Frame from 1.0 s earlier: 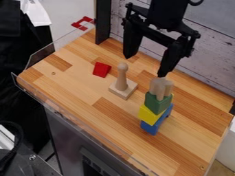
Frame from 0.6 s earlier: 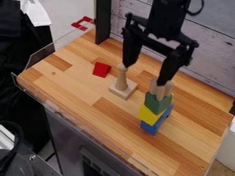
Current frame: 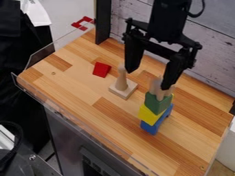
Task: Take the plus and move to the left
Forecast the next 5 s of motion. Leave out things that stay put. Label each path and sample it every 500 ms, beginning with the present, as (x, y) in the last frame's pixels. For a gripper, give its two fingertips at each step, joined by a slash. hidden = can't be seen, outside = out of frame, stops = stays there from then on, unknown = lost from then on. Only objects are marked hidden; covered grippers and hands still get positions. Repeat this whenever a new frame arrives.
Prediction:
wooden plus block: (161, 88) (161, 88) (161, 88) (154, 80) (141, 67) (123, 57) (76, 58) (76, 80) (80, 82) (85, 83) (89, 85)
black robot gripper: (130, 72)/(164, 89) (131, 78)/(165, 95) (132, 83)/(166, 99) (129, 80)/(159, 93) (123, 72)/(147, 80) (110, 65)/(129, 70) (66, 69)/(84, 72) (68, 88)/(85, 90) (75, 75)/(98, 80) (82, 63)/(110, 70) (89, 50)/(123, 60)

